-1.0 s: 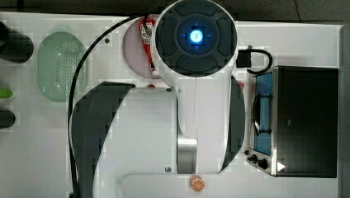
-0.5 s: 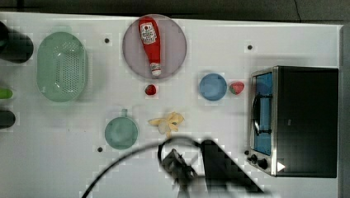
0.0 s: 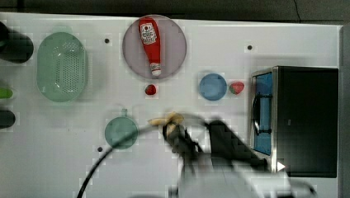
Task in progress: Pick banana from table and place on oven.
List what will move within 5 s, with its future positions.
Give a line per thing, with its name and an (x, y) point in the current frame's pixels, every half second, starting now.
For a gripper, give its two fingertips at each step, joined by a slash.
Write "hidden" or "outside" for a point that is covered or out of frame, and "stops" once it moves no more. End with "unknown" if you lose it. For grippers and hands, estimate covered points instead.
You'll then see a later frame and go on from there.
peeled yellow banana: (168, 123) (168, 123) (168, 123) (168, 123) hidden hidden hidden hidden (199, 103) (226, 108) (267, 117)
gripper: (215, 169)/(185, 137) (195, 138)/(174, 118) (189, 125)/(170, 108) (181, 124)/(164, 109) (176, 134)/(163, 119) (173, 124)/(167, 117) (171, 117)/(165, 110) (176, 113)/(169, 104) (194, 116)/(186, 104) (247, 111)/(238, 99) (310, 119)/(300, 109)

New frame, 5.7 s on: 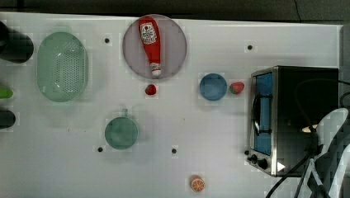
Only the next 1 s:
gripper: (348, 142)/(332, 128) (346, 140)/(319, 119) (302, 114)/(272, 92)

